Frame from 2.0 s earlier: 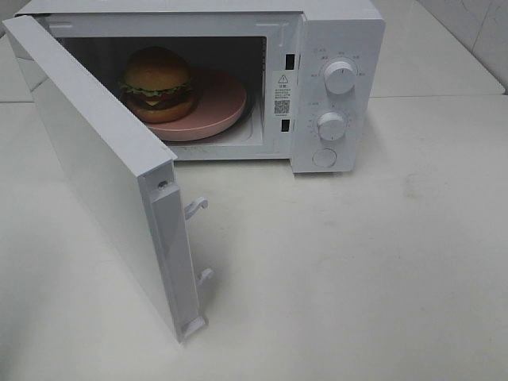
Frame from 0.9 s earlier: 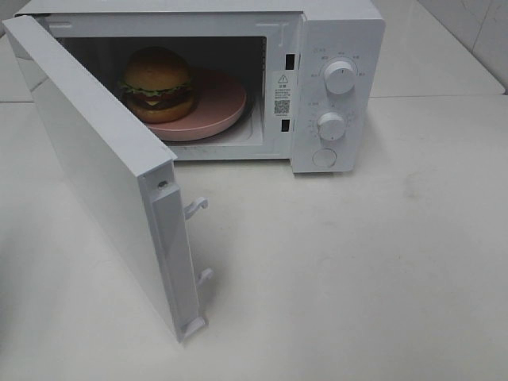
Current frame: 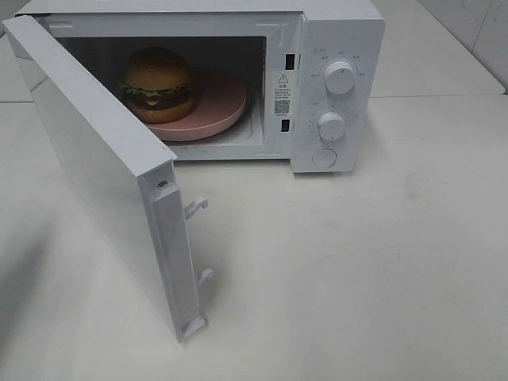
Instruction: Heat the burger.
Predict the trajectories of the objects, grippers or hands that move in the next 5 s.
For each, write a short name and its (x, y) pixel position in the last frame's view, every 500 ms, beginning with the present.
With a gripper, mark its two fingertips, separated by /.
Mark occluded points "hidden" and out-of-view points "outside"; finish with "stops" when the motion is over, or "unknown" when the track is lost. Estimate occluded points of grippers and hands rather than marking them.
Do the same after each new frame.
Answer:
white microwave door: (111, 169) (111, 169) (118, 163) (150, 134) (164, 107) (164, 101) (164, 100) (164, 99) stops
left gripper: outside outside (53, 113)/(57, 119) (108, 104)/(112, 109) (154, 94)/(158, 98) (183, 79)/(187, 81) (220, 76)/(225, 79) (246, 76)/(250, 78) (258, 73)/(263, 76) (262, 74)/(267, 77) (264, 82)/(269, 85)

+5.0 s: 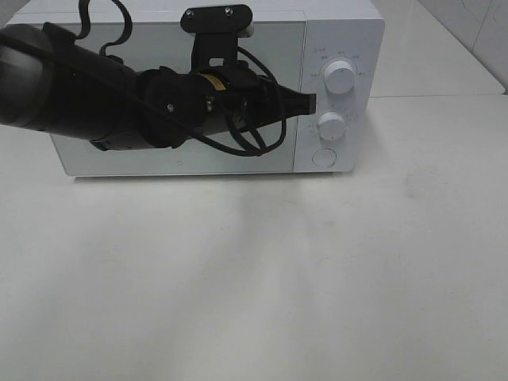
left gripper: (264, 82)/(269, 85) (255, 113)/(260, 116) (251, 212)/(255, 216) (191, 251)/(196, 253) outside outside outside outside outside outside outside

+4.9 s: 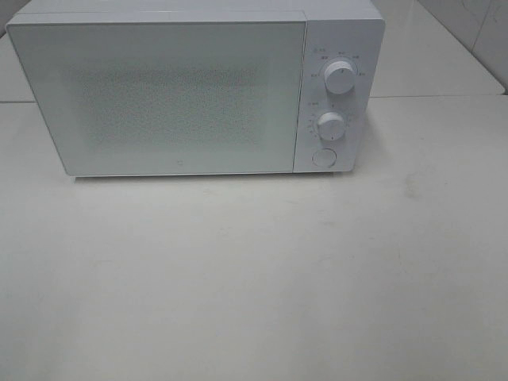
right gripper: outside outside outside outside (475, 81)/(479, 76) (423, 74)/(435, 70) (389, 83)/(414, 81) (348, 113)/(385, 114) (329, 123)/(372, 124) (317, 127)/(364, 128) (305, 131)/(356, 131)

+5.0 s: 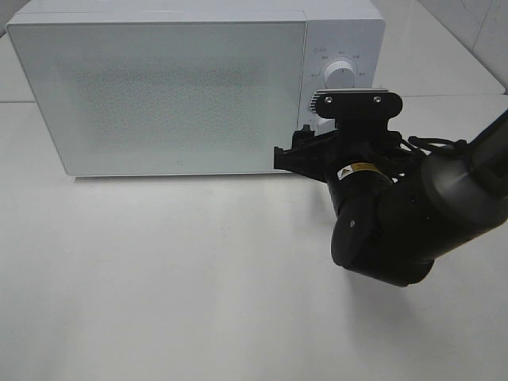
right gripper: (305, 132)/(356, 132) (307, 123)/(354, 124) (307, 122)/(352, 123) (313, 123)/(349, 124) (317, 124)/(344, 125) (317, 123)/(344, 126) (320, 118)/(342, 132) (324, 114)/(338, 136) (328, 113)/(333, 138) (330, 113)/(329, 139) (331, 113)/(329, 139)

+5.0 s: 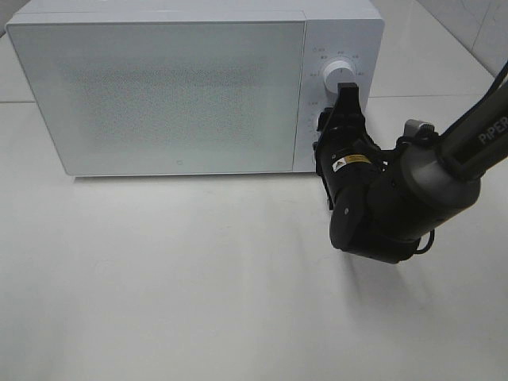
right gripper: (331, 113)/(329, 139) (331, 113)/(329, 139) (331, 112)/(328, 139) (325, 110)/(324, 147) (324, 110)/(332, 146) (319, 116)/(334, 146) (297, 146)/(312, 147) (318, 187)/(330, 182) (351, 231)/(358, 226) outside outside

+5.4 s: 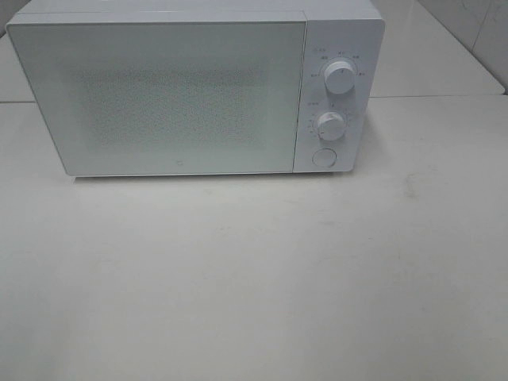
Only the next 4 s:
right gripper: outside outside outside outside outside (448, 112)/(452, 107) (405, 124)/(410, 119) (370, 141)/(375, 137) (336, 159)/(341, 157)

